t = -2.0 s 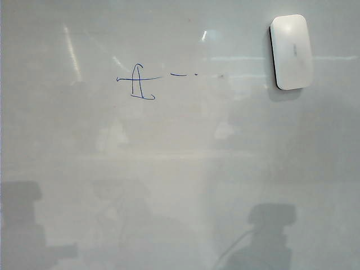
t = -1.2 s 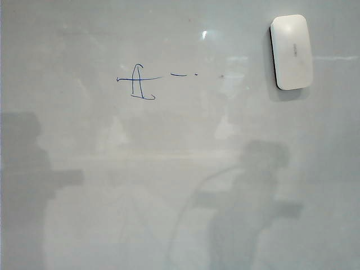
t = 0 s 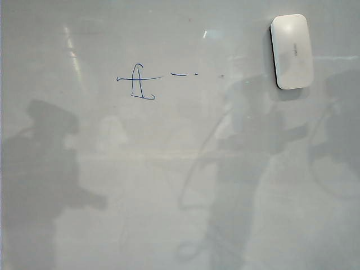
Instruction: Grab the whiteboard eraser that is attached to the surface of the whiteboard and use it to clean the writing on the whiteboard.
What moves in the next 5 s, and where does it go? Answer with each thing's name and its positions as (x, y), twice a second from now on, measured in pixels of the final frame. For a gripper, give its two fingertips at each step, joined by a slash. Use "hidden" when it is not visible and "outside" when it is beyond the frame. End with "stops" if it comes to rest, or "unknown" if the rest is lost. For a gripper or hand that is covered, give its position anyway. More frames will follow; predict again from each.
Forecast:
white whiteboard eraser: (291, 52) (291, 52) (291, 52) (291, 52) (291, 52) (291, 52) (291, 52) (291, 52) (273, 48) (227, 39) (180, 44)
robot's right gripper: outside (312, 7)/(326, 4) (316, 4)/outside (277, 39)/(320, 33) (288, 58)/(331, 51) (277, 60)/(317, 54) (279, 57)/(313, 51) (281, 57)/(312, 52) (270, 67)/(299, 59) (213, 47)/(234, 23) (176, 56)/(187, 29)

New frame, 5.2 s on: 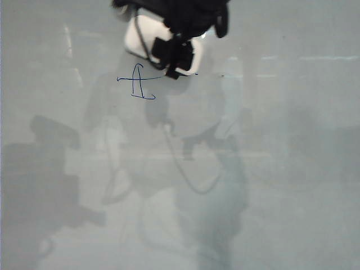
white whiteboard eraser: (164, 46) (121, 71) (130, 73) (141, 78) (142, 91) (127, 73) (160, 75) (174, 84) (163, 104) (134, 82) (141, 92)
robot's right gripper: (160, 61)/(168, 33) (127, 91)/(126, 61) (135, 84)/(133, 55) (148, 92)/(149, 64) (151, 103)/(150, 75) (133, 107)/(131, 79) (167, 87)/(165, 59) (188, 77)/(189, 51) (186, 130)/(186, 105) (143, 94)/(140, 66) (146, 105)/(142, 78)

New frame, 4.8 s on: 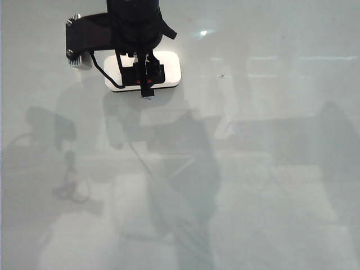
white whiteboard eraser: (142, 71) (138, 120) (135, 94) (128, 54) hidden hidden (346, 1) (326, 21) (302, 62) stops
robot's right gripper: (148, 85)/(146, 57) (143, 134)/(139, 107) (153, 107)/(147, 81) (145, 48)/(142, 20) outside outside outside (317, 22)/(350, 19) (292, 67)/(322, 63) (287, 67)/(326, 60) (279, 49)/(325, 41)

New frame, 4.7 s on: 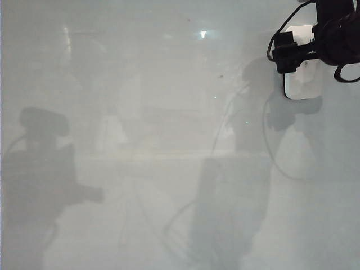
robot's right gripper: (282, 61)/(325, 54) (290, 36)/(334, 28) outside outside outside outside outside outside outside stops

